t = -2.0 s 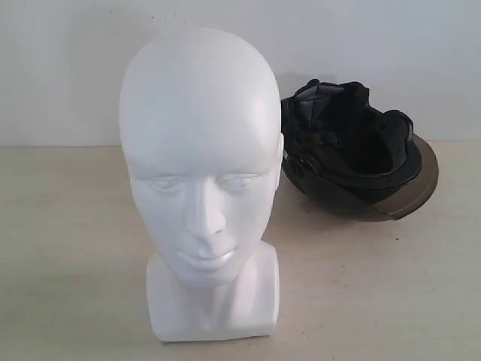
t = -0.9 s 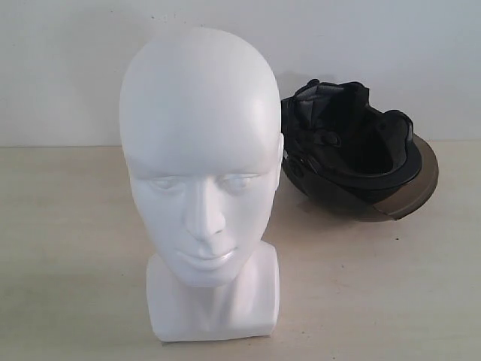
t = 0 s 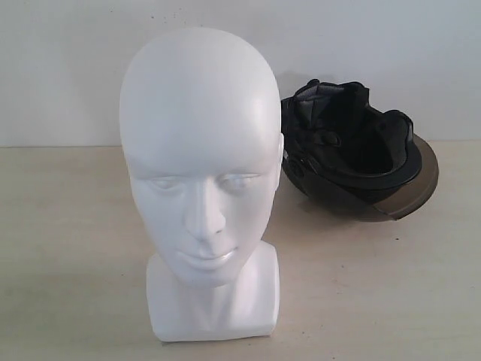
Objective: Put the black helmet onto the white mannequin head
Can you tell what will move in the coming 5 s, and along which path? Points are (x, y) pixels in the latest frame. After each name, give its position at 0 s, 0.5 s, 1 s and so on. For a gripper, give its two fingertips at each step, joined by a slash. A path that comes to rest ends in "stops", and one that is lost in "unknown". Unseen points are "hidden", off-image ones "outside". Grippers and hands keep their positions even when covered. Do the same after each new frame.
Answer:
black helmet with tinted visor: (356, 152) (356, 152) (356, 152) (356, 152) (356, 152) (356, 151) (365, 148) (380, 154) (408, 145) (428, 168) (429, 166)
right gripper: outside (413, 156)/(412, 144) (345, 144)/(342, 134) (313, 147)/(309, 132) (295, 156)/(296, 137) (295, 174)/(295, 146) (289, 183)/(295, 152) (304, 142)/(312, 124) (347, 108)/(353, 86) (375, 106)/(381, 83) (385, 83)/(396, 60)

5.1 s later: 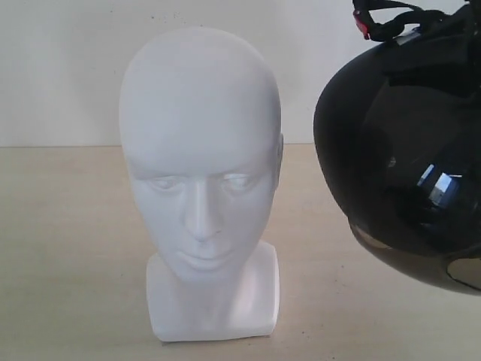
black helmet with tinted visor: (428, 164) (446, 159) (456, 170) (460, 171) (469, 182) (468, 185) (456, 177) (435, 160) (401, 127) (404, 63) (415, 0)
right gripper: (386, 77)/(398, 54) (422, 63)/(430, 42) (433, 76)/(442, 56) (435, 69)/(445, 55) (436, 64)/(450, 64) (433, 55)/(451, 65) (426, 40)/(446, 56) (425, 25)/(446, 46) (434, 10)/(451, 35) outside outside

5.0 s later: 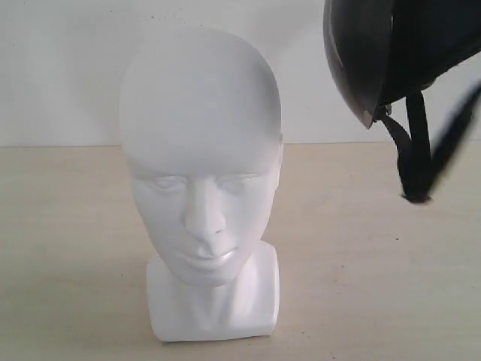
black helmet with tinted visor: (415, 0) (406, 0) (316, 0) (264, 0) (225, 0) (183, 0) (124, 0) (126, 0) (140, 3) (165, 19) (188, 37)
right gripper: outside outside outside outside outside outside outside (224, 0)/(213, 2) (256, 0)/(243, 14) (295, 0)/(277, 29) (322, 0)/(296, 57)

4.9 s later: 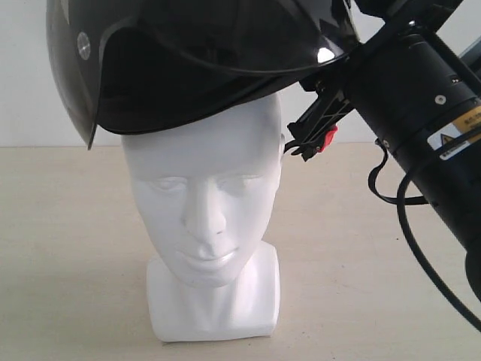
black helmet with tinted visor: (188, 34) (189, 50) (201, 81) (200, 85) (190, 92) (195, 89) (190, 91) stops
right gripper: (323, 0)/(297, 54) (316, 0)/(290, 68) (322, 42)/(302, 120) (321, 53)/(303, 129) (317, 71)/(303, 145) (350, 58)/(335, 136) (414, 54)/(412, 129) (448, 150)/(449, 201) (424, 307)/(415, 328) (409, 323)/(404, 332) outside

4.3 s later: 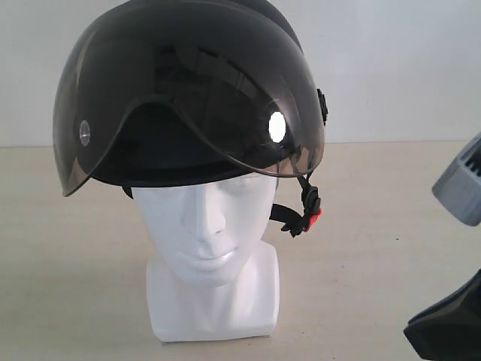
right gripper: (409, 323)/(404, 332) outside outside outside outside outside (467, 217)/(464, 223) outside outside outside outside

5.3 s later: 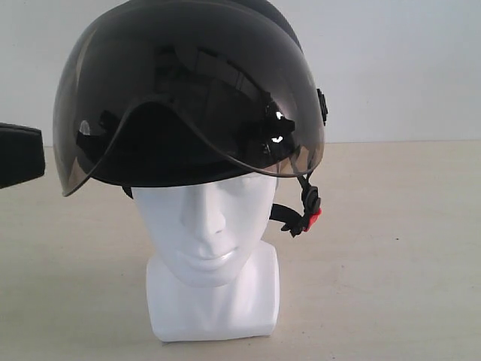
right gripper: outside outside outside outside outside outside (397, 23)/(404, 35) outside outside outside (347, 0)/(358, 0)
left gripper: (41, 144)/(44, 156) outside outside outside outside outside outside outside outside (55, 0)/(53, 8) (68, 6)/(66, 16)

